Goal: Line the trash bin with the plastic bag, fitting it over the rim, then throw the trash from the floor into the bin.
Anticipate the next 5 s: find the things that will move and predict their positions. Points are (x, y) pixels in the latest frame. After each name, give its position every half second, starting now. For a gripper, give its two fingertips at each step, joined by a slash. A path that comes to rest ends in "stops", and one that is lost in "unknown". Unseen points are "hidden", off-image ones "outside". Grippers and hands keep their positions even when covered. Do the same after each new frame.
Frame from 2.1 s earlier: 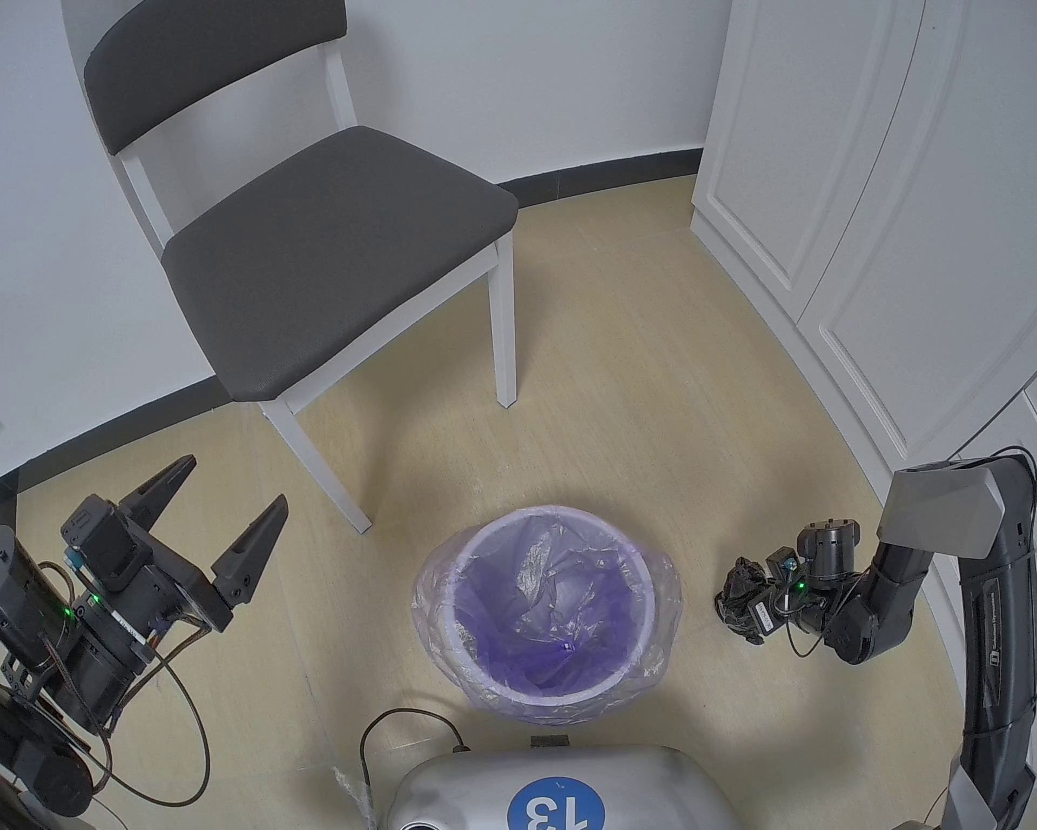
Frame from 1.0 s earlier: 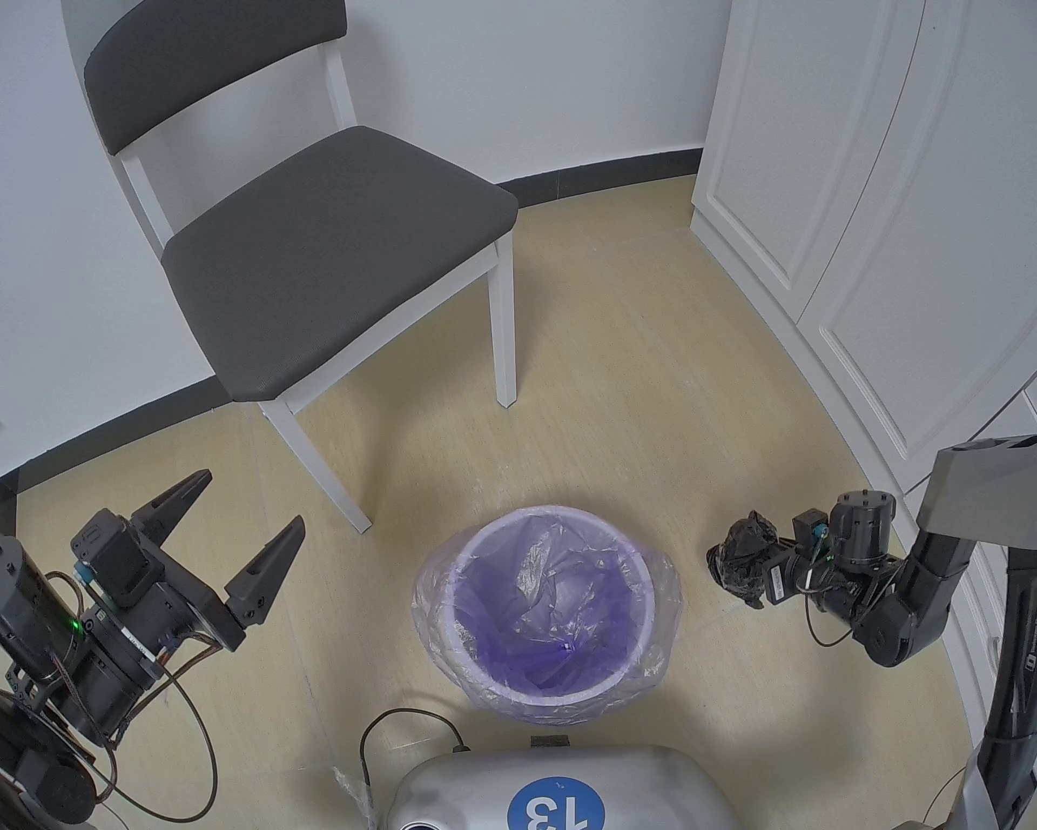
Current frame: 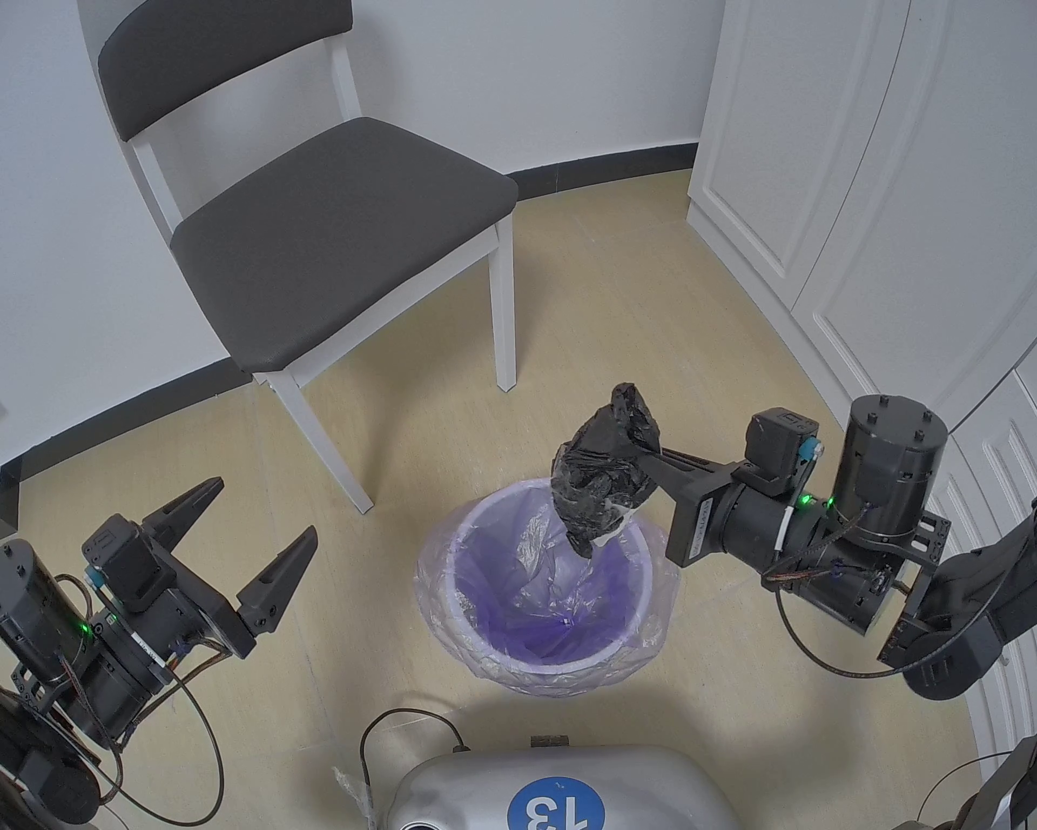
crumpled black and white plastic trash: (604, 470) (578, 502) (552, 534) (530, 558) (524, 551) (525, 557) (533, 570) (535, 548) (534, 556) (534, 563) (534, 571)
translucent purple bin liner: (546, 587) (545, 579) (544, 571) (543, 564) stops
robot's right gripper: (637, 454)/(642, 452) (569, 539)/(574, 537) (554, 572)/(559, 571) (563, 523)/(567, 523) (558, 526)/(562, 527) (537, 554)/(540, 554) (549, 561)/(553, 561) (552, 528)/(556, 528) (545, 526)/(556, 526) (510, 527)/(582, 529) (506, 533)/(579, 524)

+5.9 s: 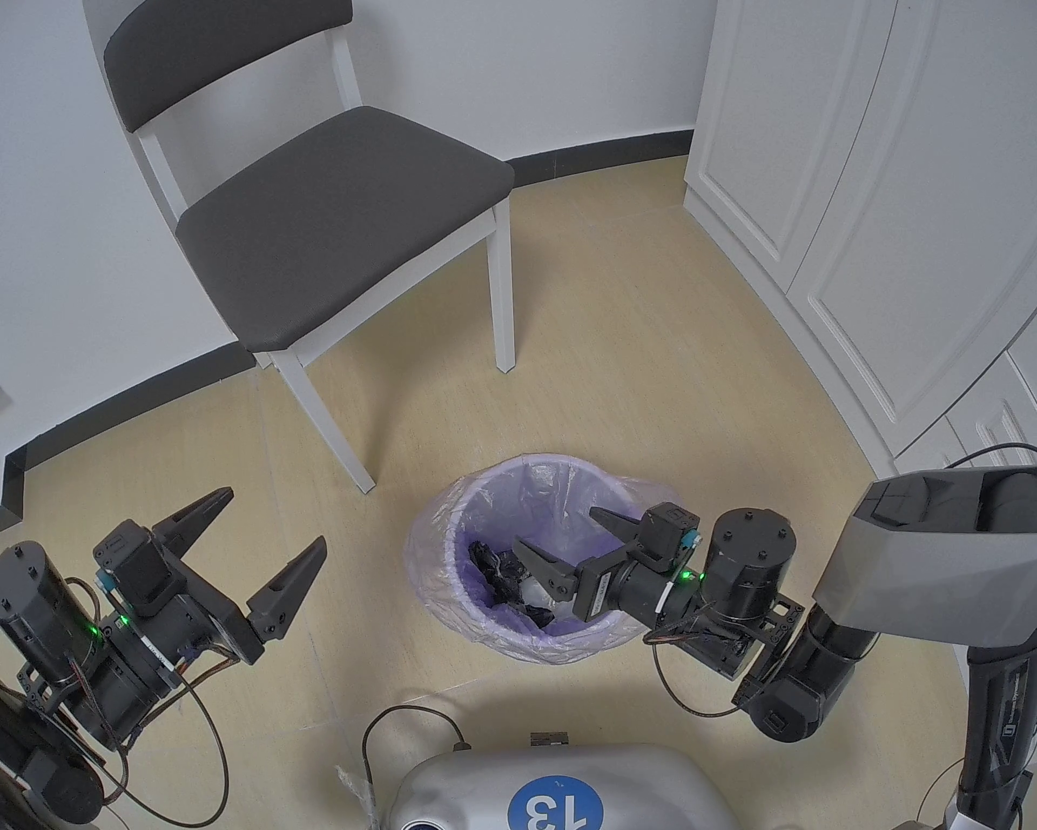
robot's left gripper: (235, 499)/(324, 552) (237, 504)/(327, 557) (240, 509)/(329, 562) (240, 509)/(329, 562) (242, 513)/(330, 566) (242, 514)/(330, 566) (242, 514)/(330, 566) (243, 516)/(331, 568) (259, 536)/(345, 585) (263, 541)/(349, 588) (250, 532)/(336, 573)
robot's right gripper: (521, 537)/(595, 511) (619, 546)/(683, 531) (646, 524)/(699, 527) (672, 531)/(675, 532) (660, 539)/(662, 539) (643, 517)/(645, 517) (631, 518)/(633, 518) (616, 515)/(666, 510) (662, 509)/(713, 504) (727, 486)/(783, 481) (783, 427)/(847, 425)

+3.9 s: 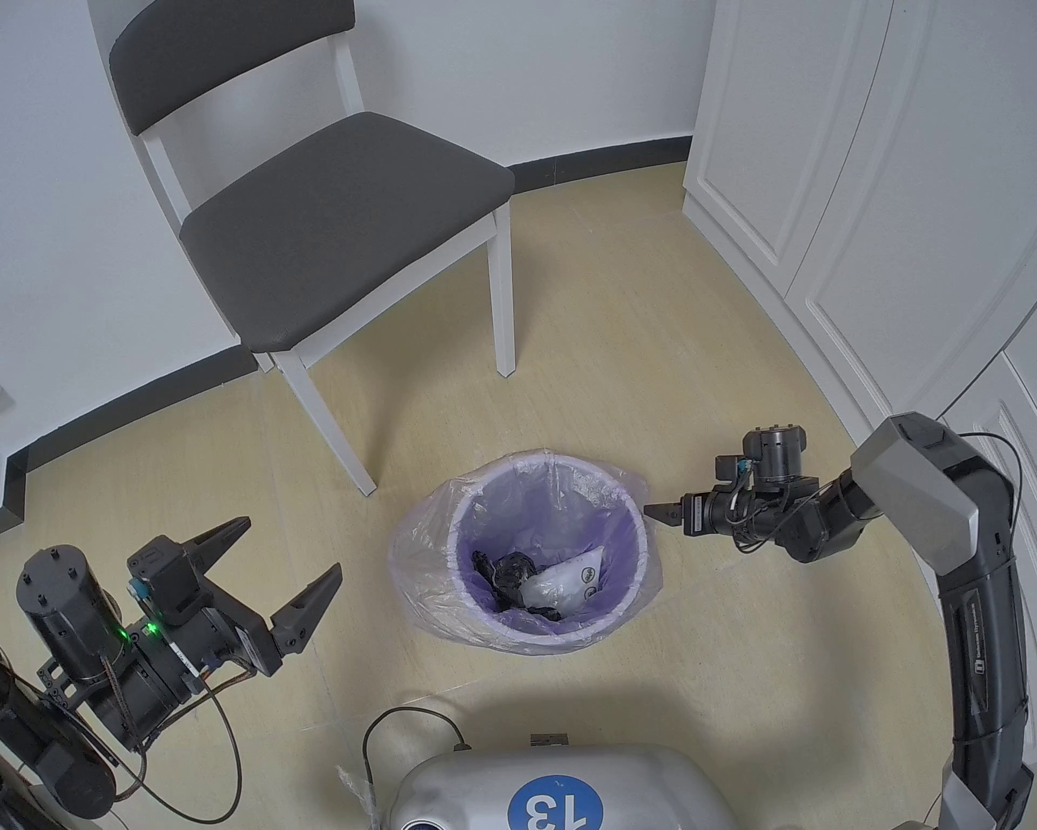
robot's left gripper: (254, 530)/(341, 580) (264, 544)/(349, 591) (253, 533)/(339, 575) (218, 425)/(304, 446) (146, 332)/(228, 339) (17, 166)/(90, 141) outside outside stops
robot's right gripper: (650, 508)/(701, 503) (711, 498)/(764, 492) (774, 434)/(837, 434) (810, 416)/(877, 411) (828, 347)/(894, 351) (874, 183)/(937, 205) (991, 75)/outside outside stops

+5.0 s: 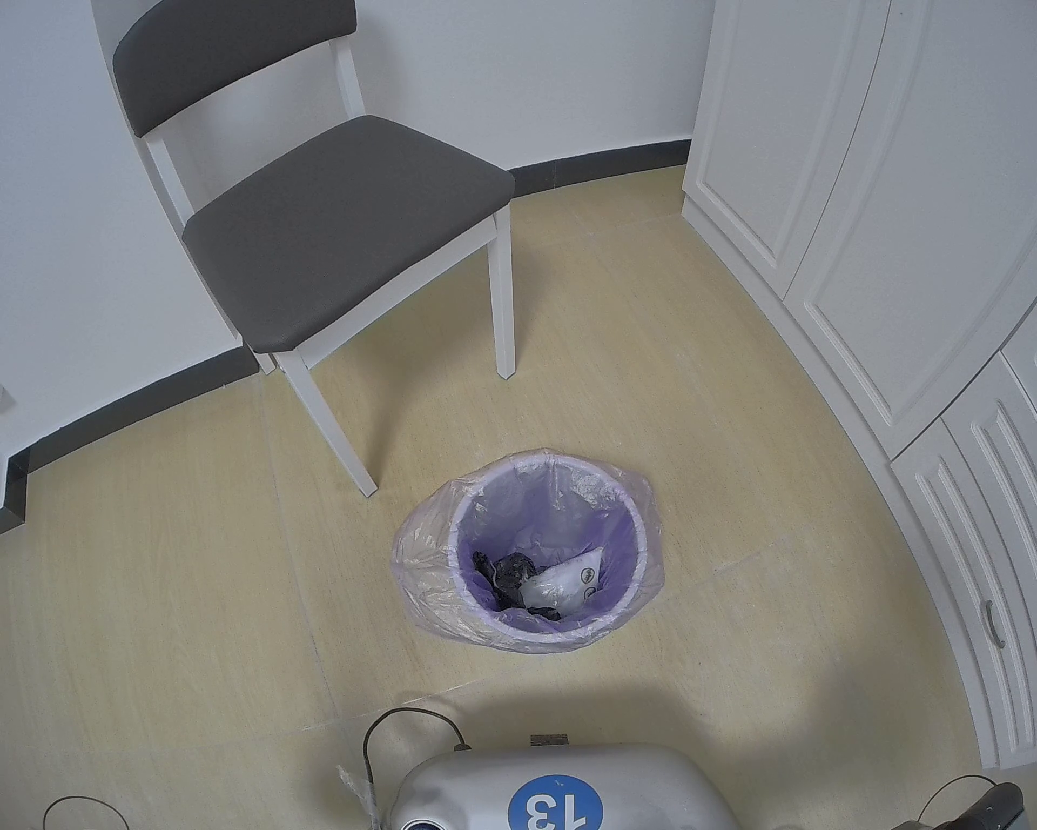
robot's left gripper: outside outside outside outside outside outside (3, 664)/(68, 691) (31, 683)/(102, 712) (47, 690)/(120, 727) (54, 695)/(129, 734) (54, 695)/(129, 734)
robot's right gripper: outside outside outside outside outside outside outside outside (1009, 676)/outside (974, 704)/(1034, 645) (964, 714)/(1032, 647)

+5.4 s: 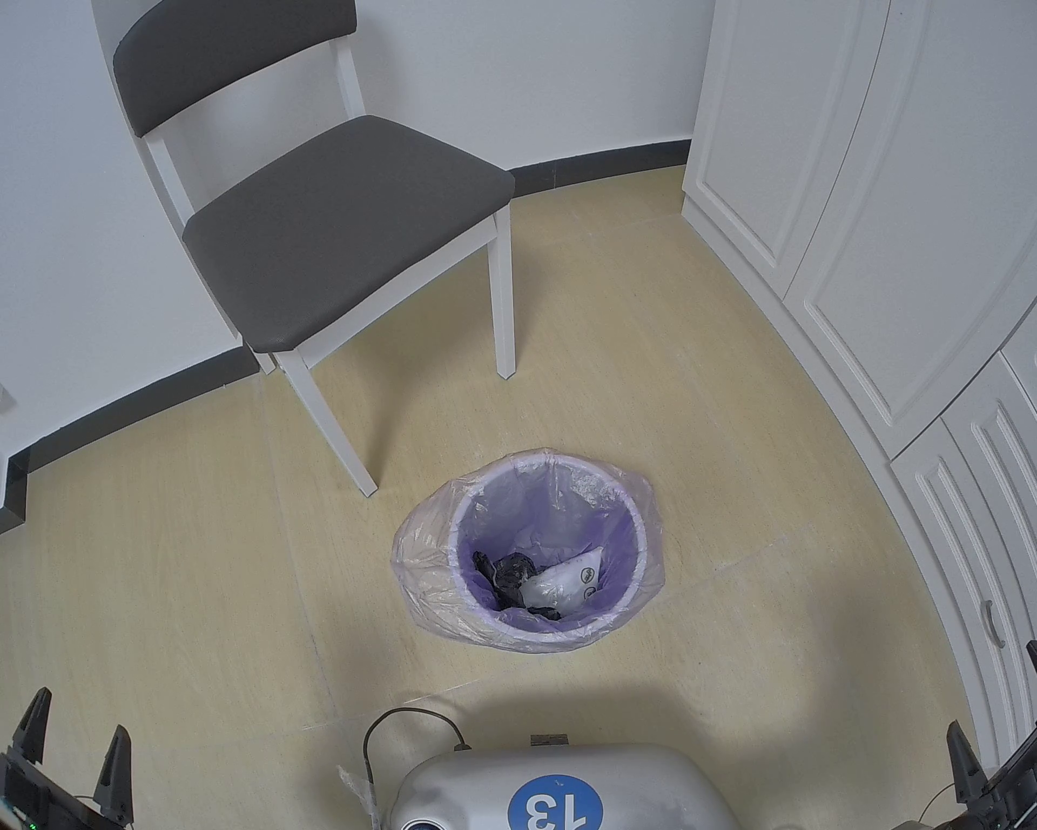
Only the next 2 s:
robot's right gripper: (956, 723)/(1029, 647) (960, 720)/(1019, 659) (958, 719)/(1035, 643) (980, 691)/(1034, 660) (980, 693)/(1035, 659)

